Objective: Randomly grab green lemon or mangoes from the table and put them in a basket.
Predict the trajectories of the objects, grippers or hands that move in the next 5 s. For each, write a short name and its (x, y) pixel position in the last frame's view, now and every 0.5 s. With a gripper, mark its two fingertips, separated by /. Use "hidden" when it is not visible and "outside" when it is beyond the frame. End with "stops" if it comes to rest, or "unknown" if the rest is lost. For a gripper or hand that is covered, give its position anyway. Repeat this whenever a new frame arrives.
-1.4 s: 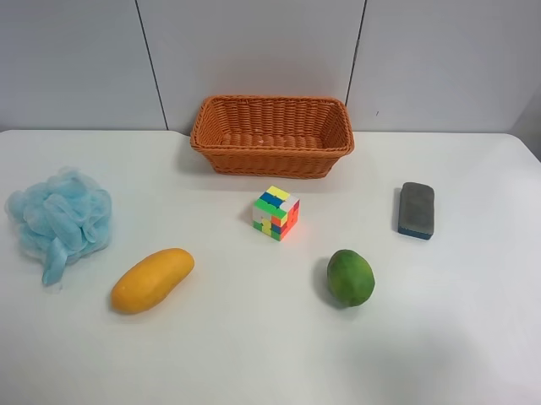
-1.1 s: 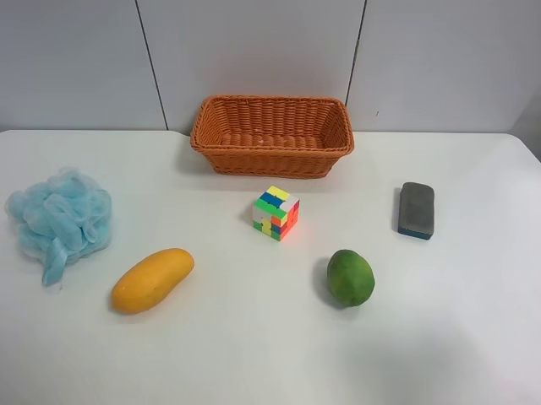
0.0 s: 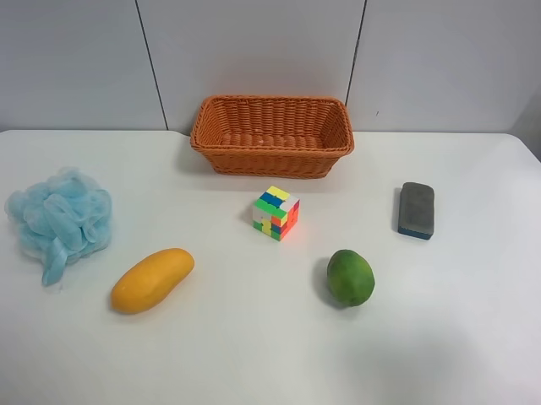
green lemon: (351, 278) (351, 278) (351, 278) (351, 278) (351, 278) (356, 247) (362, 211) (368, 175) (332, 123) (300, 111) (284, 115)
black robot gripper: outside outside (416, 255)/(474, 256) (372, 281)/(433, 264) (327, 306)/(392, 273) (325, 278)/(388, 246) (331, 238)/(390, 212) (336, 199)/(393, 178) (306, 141)/(353, 130) (280, 125)/(318, 118) (266, 124)/(300, 119)

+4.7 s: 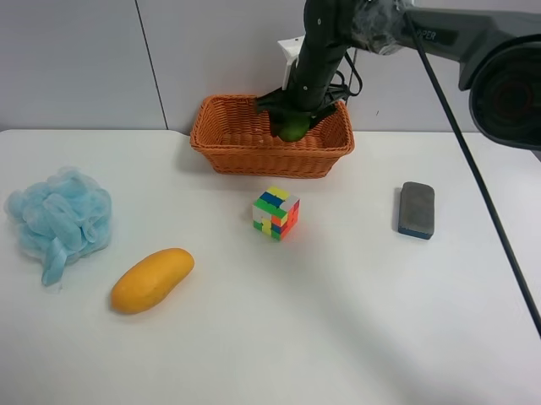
green lemon: (292, 124) (283, 123) (272, 131) (261, 129) stops
black robot gripper: (274, 136)/(309, 129) (263, 124)/(303, 118) (261, 123)/(312, 114) (280, 93)/(339, 83) (307, 50)/(382, 33) (405, 157)/(490, 152) outside outside outside outside outside

